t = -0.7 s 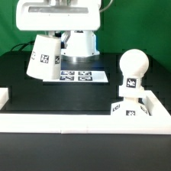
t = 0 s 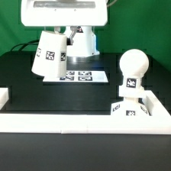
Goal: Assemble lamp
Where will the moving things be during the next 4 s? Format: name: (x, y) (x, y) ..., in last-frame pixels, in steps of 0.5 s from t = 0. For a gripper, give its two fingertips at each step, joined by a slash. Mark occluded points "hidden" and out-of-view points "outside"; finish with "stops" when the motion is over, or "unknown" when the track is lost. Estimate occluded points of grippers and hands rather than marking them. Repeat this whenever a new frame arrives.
white lamp shade: (51, 55) (68, 42) (87, 31) (102, 25) (116, 21) (131, 24) (134, 44) (134, 64) (135, 65)
gripper: (64, 45)/(66, 45) (82, 32)/(84, 32) (105, 15)/(107, 15) (105, 17)/(107, 17) (123, 9)/(125, 9) (146, 7)/(148, 7) (151, 29)/(153, 29) (151, 53)/(154, 53) (152, 52)/(154, 52)

